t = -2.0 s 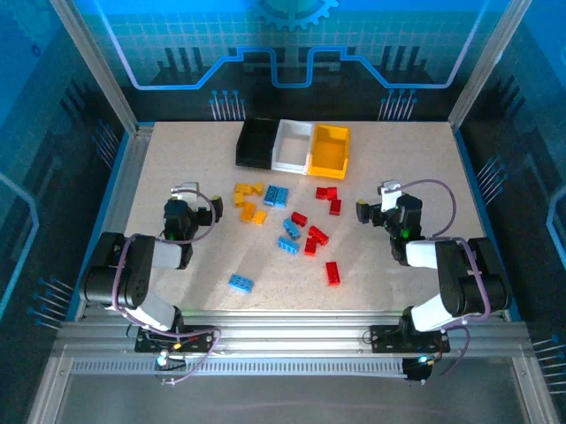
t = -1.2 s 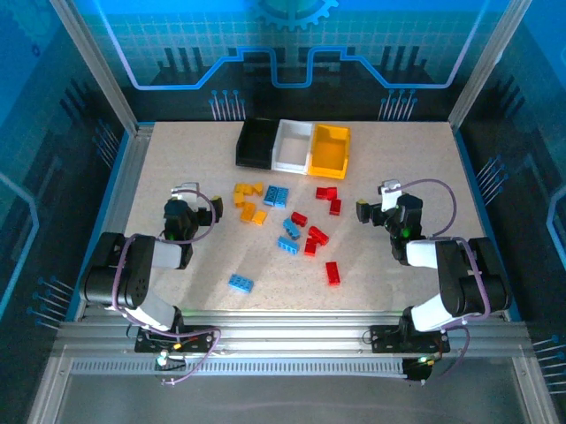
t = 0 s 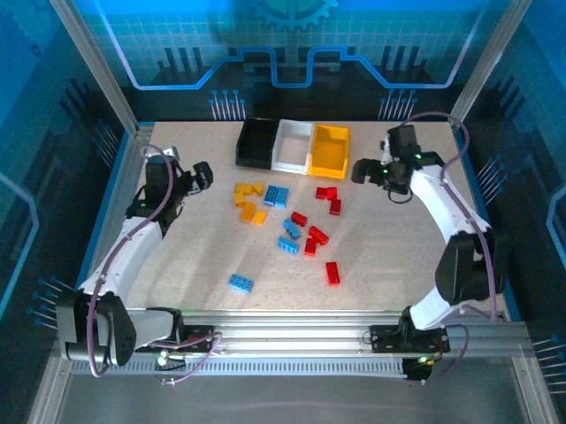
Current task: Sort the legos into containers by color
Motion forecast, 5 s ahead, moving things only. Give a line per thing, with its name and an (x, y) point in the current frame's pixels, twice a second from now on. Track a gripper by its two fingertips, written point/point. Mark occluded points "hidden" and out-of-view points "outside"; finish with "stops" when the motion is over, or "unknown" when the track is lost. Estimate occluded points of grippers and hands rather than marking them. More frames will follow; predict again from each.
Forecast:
black bin: (257, 144) (257, 144) (257, 144) (257, 148) (255, 158) (253, 166) stops
white bin: (293, 147) (293, 147) (293, 147) (293, 151) (292, 160) (291, 168) stops
yellow bin: (329, 151) (329, 151) (329, 151) (329, 154) (330, 163) (330, 170) stops
red lego brick: (333, 273) (333, 273) (333, 273) (333, 273) (333, 273) (333, 273) (333, 273) (333, 273) (333, 273) (333, 273) (332, 256)
red lego brick: (332, 193) (332, 193) (332, 193) (331, 195) (331, 198) (331, 203) (331, 205) hidden hidden (331, 205) hidden
robot's left gripper: (174, 180)/(203, 169) (195, 206)/(223, 196) (195, 212)/(223, 201) (195, 213)/(222, 201) (195, 215)/(222, 201) (197, 214)/(223, 201) (200, 216)/(226, 203) (214, 223)/(240, 212) (216, 238)/(243, 226) stops
robot's right gripper: (358, 176)/(387, 184) (333, 168)/(355, 173) (336, 161)/(350, 165) (344, 161)/(351, 163) (345, 169)/(350, 169) (343, 183)/(350, 184) (338, 175)/(358, 177) (321, 245)/(342, 241) (327, 277)/(348, 273) (325, 277)/(344, 273) (329, 276)/(338, 274)

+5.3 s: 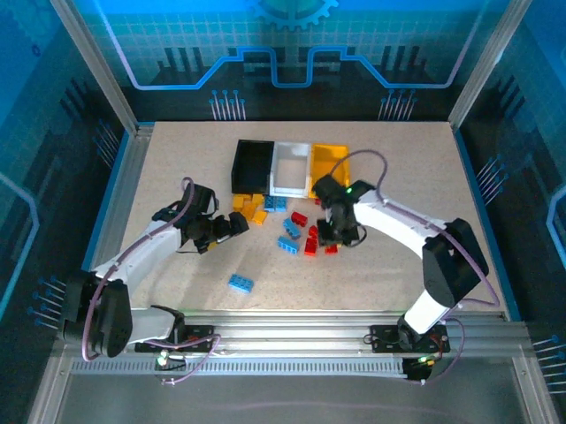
red lego brick: (331, 243) (330, 211) (329, 180) (326, 171) (323, 177) stops
red lego brick: hidden hidden (335, 216) (335, 216) (335, 216) (335, 216) (336, 216) (338, 207) (340, 190) (333, 179) (327, 179)
robot's right gripper: (325, 245)/(335, 245) (322, 165)/(330, 167) (321, 167)/(330, 170) (319, 170)/(331, 173) (327, 194)/(344, 193) (329, 220)/(349, 217) (327, 218)/(342, 216) (331, 220)/(341, 218) (338, 208)/(347, 208) (326, 167)/(334, 168) (321, 175)/(333, 178)

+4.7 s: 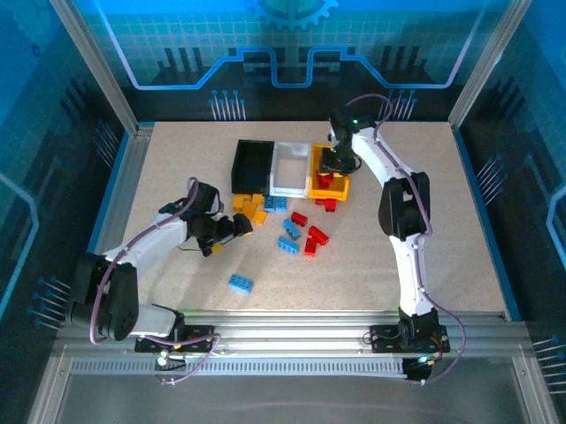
blue lego brick: (241, 283) (241, 283) (241, 283) hidden hidden hidden hidden hidden hidden (290, 172) (290, 175)
robot's left gripper: (223, 247)/(248, 233) (222, 249)/(247, 235) (220, 267)/(246, 251) (215, 286)/(240, 264) (188, 286)/(206, 256) (185, 289)/(201, 258) (187, 293)/(203, 262) (192, 280)/(209, 250) (224, 246)/(250, 227) (242, 246)/(270, 234) (252, 241)/(280, 231)
robot's right gripper: (323, 174)/(332, 175) (320, 175)/(335, 177) (307, 211)/(324, 208) (283, 246)/(300, 239) (242, 290)/(256, 272) (241, 292)/(255, 272) (249, 282)/(255, 272) (273, 249)/(281, 243) (290, 171)/(299, 172) (283, 175)/(294, 177) (284, 181)/(298, 182)

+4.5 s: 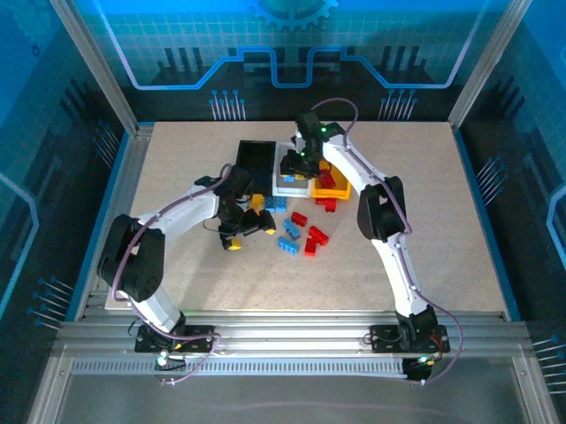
blue lego brick: (288, 245) (288, 245) (288, 245) (288, 245) (288, 245) (288, 245) (288, 245) (294, 211) (300, 178) (292, 173) (287, 177)
robot's left gripper: (242, 245)/(270, 233) (252, 241)/(280, 231) (222, 253)/(248, 236) (217, 265)/(241, 245) (216, 265)/(240, 245) (216, 266)/(240, 247) (216, 267)/(240, 247) (217, 267)/(241, 247) (219, 262)/(243, 243) (217, 264)/(242, 247) (215, 259)/(240, 242)
robot's right gripper: (283, 175)/(294, 177) (284, 181)/(298, 182) (285, 239)/(298, 233) (281, 247)/(292, 238) (281, 245)/(293, 236) (282, 245)/(293, 236) (283, 252)/(292, 241) (284, 248)/(289, 242) (293, 187)/(300, 187) (285, 171)/(291, 172) (281, 172)/(295, 175)

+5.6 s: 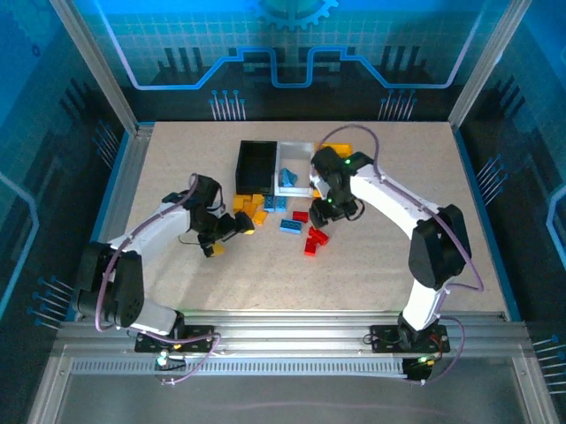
red lego brick: (318, 235) (318, 235) (320, 235) (321, 231) (336, 176) (328, 163) (323, 165) (323, 163) stops
robot's left gripper: (225, 249)/(250, 233) (231, 250)/(256, 234) (227, 256)/(252, 241) (227, 258)/(253, 242) (229, 254)/(254, 238) (227, 254)/(253, 239) (227, 254)/(253, 239) (228, 252)/(254, 237) (231, 249)/(256, 233) (226, 257)/(251, 241) (222, 261)/(248, 245)
robot's right gripper: (319, 225)/(336, 218) (315, 241)/(329, 233) (316, 235)/(326, 230) (319, 230)/(324, 228) (333, 176)/(339, 177) (324, 159)/(329, 161) (319, 156)/(327, 160) (321, 168)/(336, 172) (302, 243)/(327, 239) (299, 246)/(322, 247) (304, 247)/(318, 248)

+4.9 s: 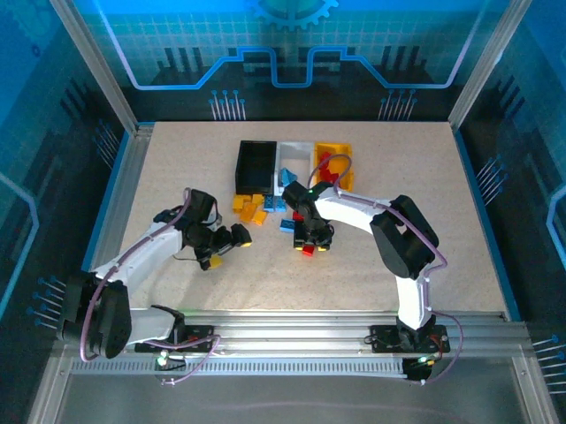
red lego brick: (310, 247) (314, 245) (321, 220) (329, 195) (336, 170) stops
blue lego brick: (291, 226) (291, 226) (291, 226) (291, 226) (291, 226) (291, 226) (291, 226) (290, 229) (290, 219) (290, 191) (291, 174)
robot's left gripper: (222, 261)/(248, 245) (223, 261)/(248, 245) (225, 260)/(250, 244) (227, 255)/(252, 239) (250, 241)/(278, 234) (275, 228)/(302, 230) (279, 224)/(305, 230) (282, 227)/(302, 233) (277, 225)/(297, 231) (283, 172)/(303, 174) (281, 173)/(306, 174)
robot's right gripper: (303, 247)/(318, 248) (310, 244)/(320, 245) (333, 188)/(343, 191) (333, 162)/(342, 166) (328, 164)/(344, 171) (346, 186)/(365, 194) (345, 205)/(365, 214) (341, 203)/(361, 212) (341, 211)/(360, 220) (336, 214)/(355, 223) (337, 218)/(357, 226)

